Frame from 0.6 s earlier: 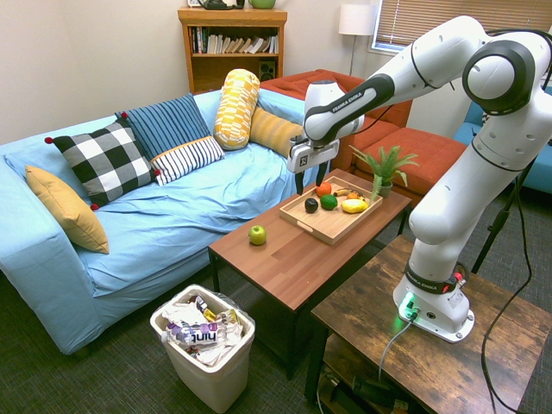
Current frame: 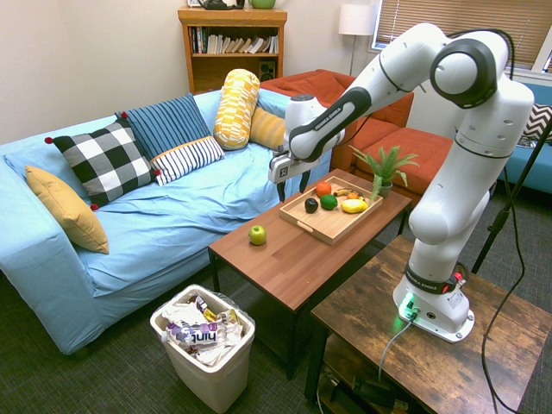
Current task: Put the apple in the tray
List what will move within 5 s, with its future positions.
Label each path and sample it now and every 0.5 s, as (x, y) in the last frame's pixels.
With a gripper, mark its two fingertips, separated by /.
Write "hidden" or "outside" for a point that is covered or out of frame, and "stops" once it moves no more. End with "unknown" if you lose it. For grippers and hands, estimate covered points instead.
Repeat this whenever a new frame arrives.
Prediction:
green apple: (257, 235) (257, 235) (257, 235) (257, 235) (257, 235) (266, 225) (292, 195) (324, 203) (331, 214) stops
robot gripper: (282, 202)/(302, 192) (265, 216)/(285, 207) (248, 231)/(267, 222) (248, 239)/(267, 230) (249, 243)/(267, 233) (258, 231)/(275, 223) (284, 198)/(301, 193) (314, 206)/(333, 203) (323, 217)/(340, 213) (320, 219)/(338, 215) (317, 219)/(337, 215)

